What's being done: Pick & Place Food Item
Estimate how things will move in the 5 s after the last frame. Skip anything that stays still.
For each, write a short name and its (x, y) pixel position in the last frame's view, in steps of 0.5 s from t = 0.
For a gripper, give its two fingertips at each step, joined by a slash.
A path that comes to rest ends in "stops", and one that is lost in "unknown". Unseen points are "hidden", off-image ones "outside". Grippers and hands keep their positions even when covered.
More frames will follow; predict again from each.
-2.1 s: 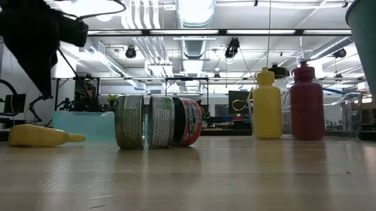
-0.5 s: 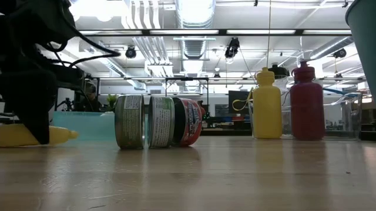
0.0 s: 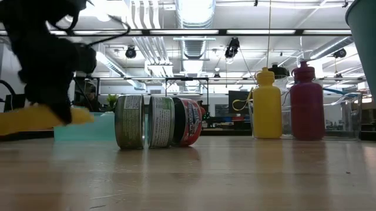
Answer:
yellow toy banana: (39, 119) (119, 26) hidden hidden hidden hidden hidden hidden hidden hidden hidden
green plastic basket: (365, 42) (365, 42) (365, 42) (365, 42) (365, 42) (365, 42) (365, 44) (360, 66) (355, 77) stops
robot's left gripper: (69, 125)/(70, 123) (150, 10)/(152, 3) outside outside outside outside outside outside outside outside outside

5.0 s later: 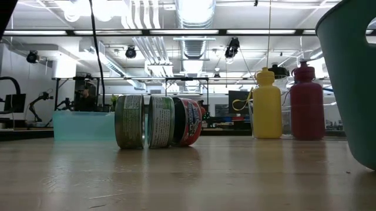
olive green can: (130, 122) (130, 122) (130, 122) (130, 122) (130, 122) (130, 122) (130, 122) (130, 122) (130, 122) (126, 121) (108, 93)
robot's left gripper: outside outside (109, 24)/outside (98, 40)/(137, 30) (105, 69)/(147, 69) (111, 83)/(152, 84) (104, 97)/(145, 98) (104, 116)/(146, 116) (115, 127)/(145, 125) (119, 126)/(137, 125) (107, 106)/(125, 105)

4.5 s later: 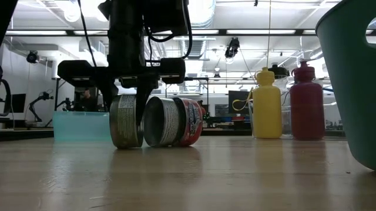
olive green can: (126, 121) (108, 93) (90, 65) (82, 56) (85, 83) (78, 105) (75, 111) (71, 118) (69, 123) stops
robot's left gripper: (119, 126)/(137, 125) (107, 106)/(125, 105) (81, 66)/(97, 66) (76, 58)/(89, 58) (82, 87)/(94, 88) (69, 109)/(82, 110) (64, 116)/(78, 117) (59, 116)/(85, 117) (61, 109)/(91, 108) (72, 85)/(102, 82) (68, 74)/(104, 68)

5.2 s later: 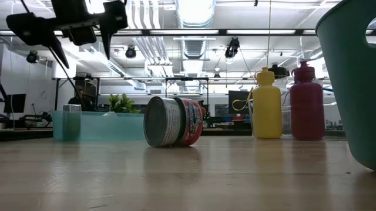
robot's left gripper: (71, 69)/(110, 60) (102, 72)/(139, 61) (130, 73)/(168, 67) (139, 88)/(176, 84) (135, 99)/(176, 97) (140, 103)/(179, 99) (135, 105)/(174, 102) (131, 97)/(167, 95) (135, 105)/(169, 102) (135, 123)/(173, 118) (130, 134)/(169, 128)

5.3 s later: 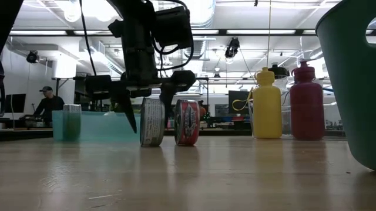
gray-white labeled can: (153, 122) (151, 121) (137, 104) (114, 76) (112, 72) (110, 89) (108, 106) (106, 113) (104, 117) (102, 121) (102, 123)
robot's left gripper: (137, 133)/(165, 129) (145, 132)/(158, 130) (133, 118)/(146, 116) (111, 84)/(122, 83) (113, 79)/(123, 78) (104, 97)/(113, 97) (105, 115)/(114, 114) (101, 122)/(110, 121) (99, 123)/(108, 122) (96, 129)/(106, 129) (95, 129)/(113, 127)

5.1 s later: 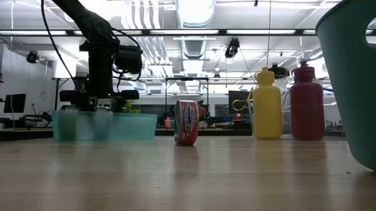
robot's left gripper: (94, 129)/(114, 127) (97, 121)/(118, 117) (108, 100)/(127, 92) (111, 89)/(131, 79) (121, 77)/(142, 60) (140, 68)/(164, 56) (155, 70)/(182, 64) (162, 78)/(191, 72) (173, 97)/(202, 90) (176, 121)/(204, 116) (173, 126)/(202, 122)

